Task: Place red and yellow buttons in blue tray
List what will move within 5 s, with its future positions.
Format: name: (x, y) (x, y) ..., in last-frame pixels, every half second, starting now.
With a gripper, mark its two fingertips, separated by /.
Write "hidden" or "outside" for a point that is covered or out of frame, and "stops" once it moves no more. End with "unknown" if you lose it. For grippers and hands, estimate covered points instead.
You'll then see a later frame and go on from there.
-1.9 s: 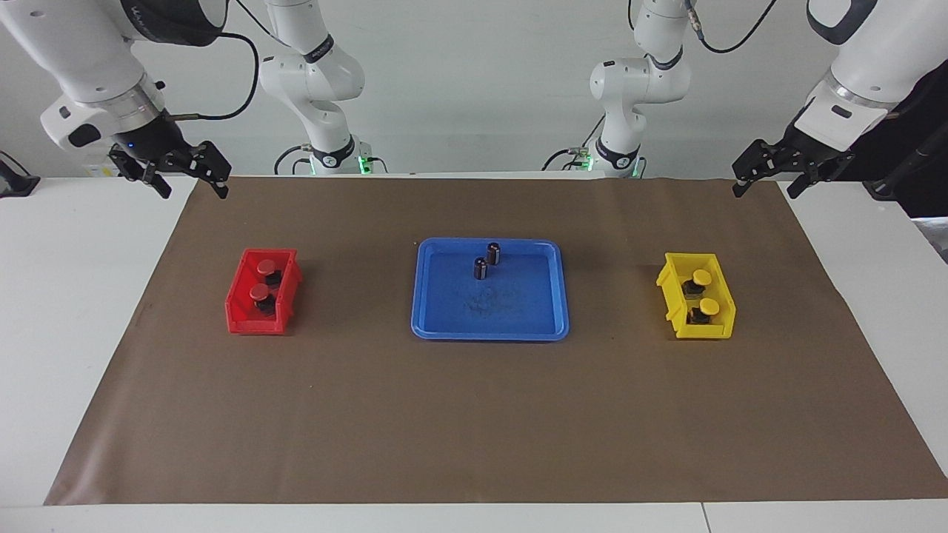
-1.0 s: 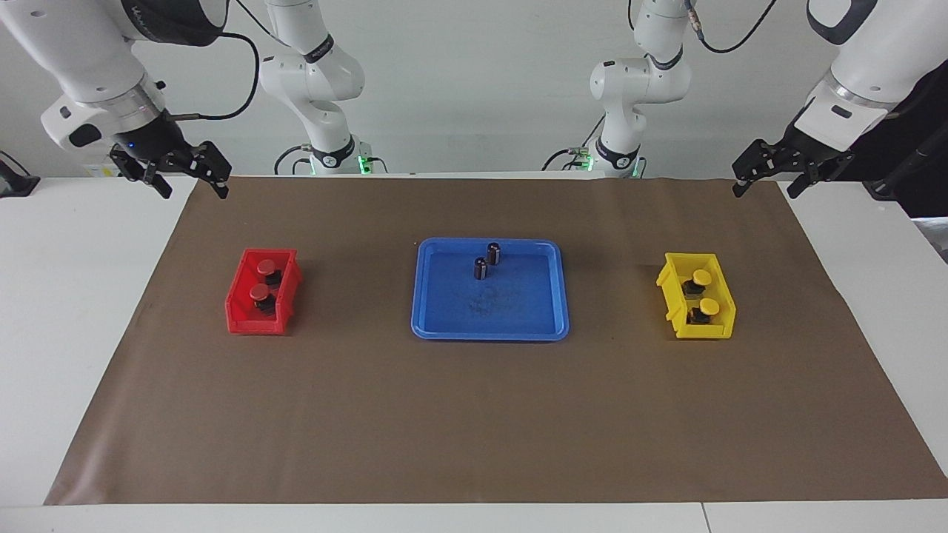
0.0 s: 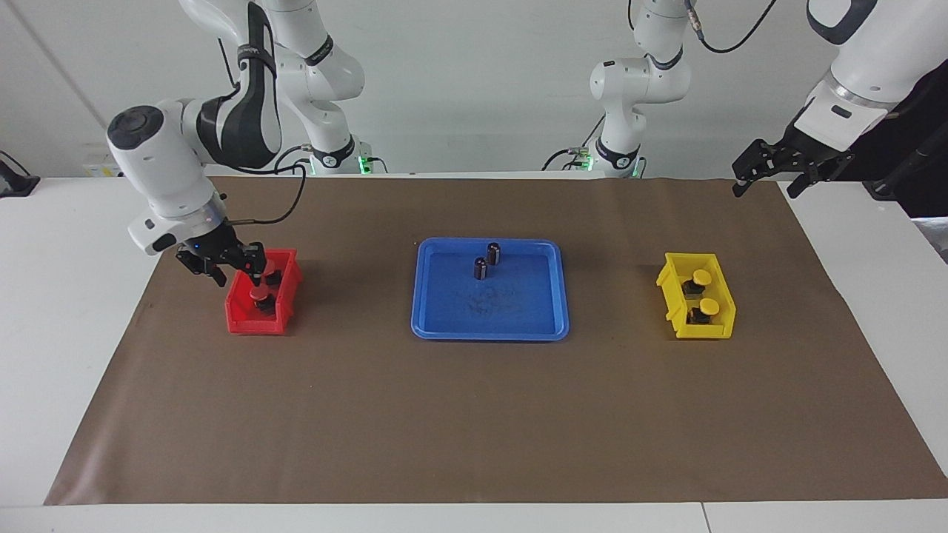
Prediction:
red push button: (262, 298) (262, 298) (262, 298) (262, 298) (259, 295) (286, 292) (426, 299) (478, 304) stops
robot's left gripper: (740, 193)/(791, 193) (740, 193)/(791, 193) (740, 193)/(791, 193) (740, 193)/(791, 193) (740, 193)/(791, 193) (740, 193)/(791, 193) (743, 191)/(794, 191) (751, 224)/(799, 222) (709, 283)/(748, 283) (703, 302)/(736, 303) (698, 306)/(731, 307)
robot's right gripper: (223, 282)/(256, 281) (241, 299)/(270, 299) (240, 299)/(269, 299) (245, 298)/(272, 297) (250, 299)/(269, 298) (247, 287)/(269, 284) (443, 296)/(463, 298) (474, 308)/(493, 311) (473, 307)/(491, 310) (430, 300)/(475, 306) (249, 275)/(290, 273)

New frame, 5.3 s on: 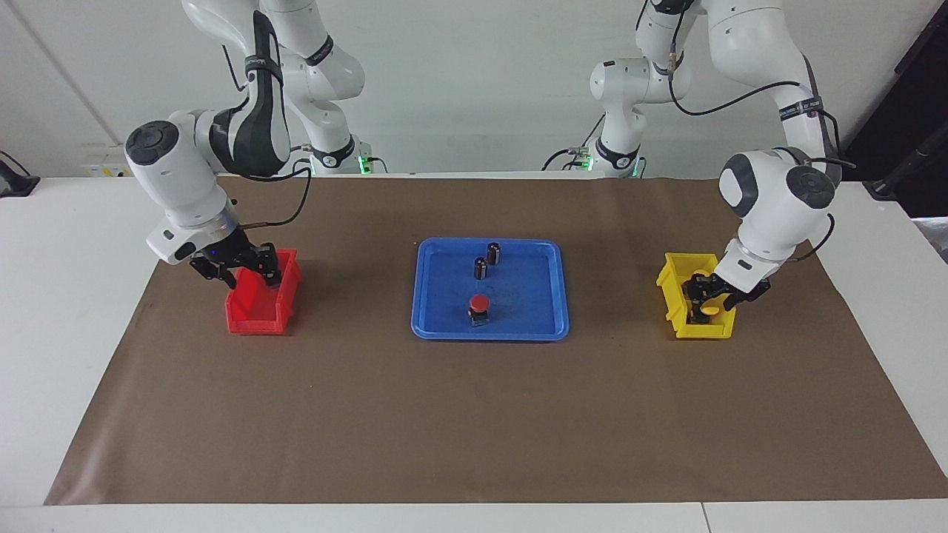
red push button: (270, 272) (270, 272) (270, 272) (270, 272) (266, 270) (274, 267) (355, 280) (438, 300) stops
yellow push button: (705, 311) (714, 292) (638, 277) (542, 284) (515, 293) stops
yellow push button: (698, 283) (698, 283) (698, 283) (698, 283) (698, 283) (698, 283) (698, 283) (698, 283) (698, 283) (698, 283) (679, 273)
robot's left gripper: (697, 308)/(727, 308) (702, 306)/(720, 307) (662, 267)/(682, 266) (522, 281)/(540, 279) (505, 296)/(524, 292) (510, 278)/(552, 271) (648, 275)/(692, 272) (706, 286)/(738, 284) (694, 278)/(722, 277) (688, 281)/(715, 280) (699, 266)/(717, 265)
robot's right gripper: (235, 286)/(269, 283) (246, 282)/(275, 279) (255, 274)/(283, 270) (252, 274)/(280, 270) (258, 273)/(277, 270) (240, 261)/(260, 257) (375, 279)/(397, 278) (433, 299)/(452, 299) (426, 301)/(445, 302) (372, 290)/(418, 295) (238, 236)/(291, 242)

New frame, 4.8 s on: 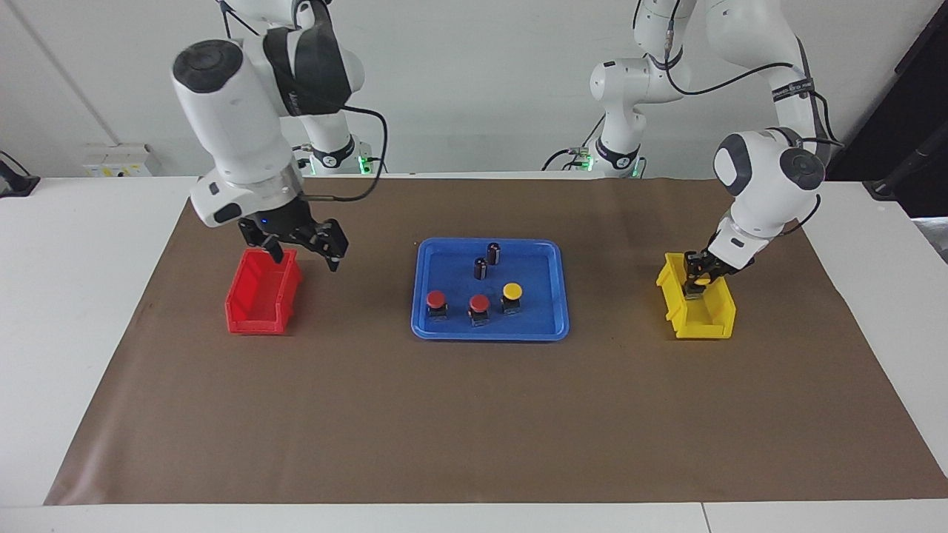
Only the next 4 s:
yellow push button: (698, 283) (651, 259) (589, 275) (547, 288) stops
robot's left gripper: (692, 281)/(709, 280) (648, 253)/(668, 251) (565, 276)/(583, 275) (534, 285)/(552, 284) (535, 292)/(552, 291) (532, 290)/(565, 288) (602, 249)/(649, 247) (714, 206)/(764, 206) (749, 193)/(800, 193)
robot's right gripper: (280, 259)/(331, 266) (192, 202)/(245, 205) (182, 206)/(234, 207) (175, 204)/(228, 207) stops

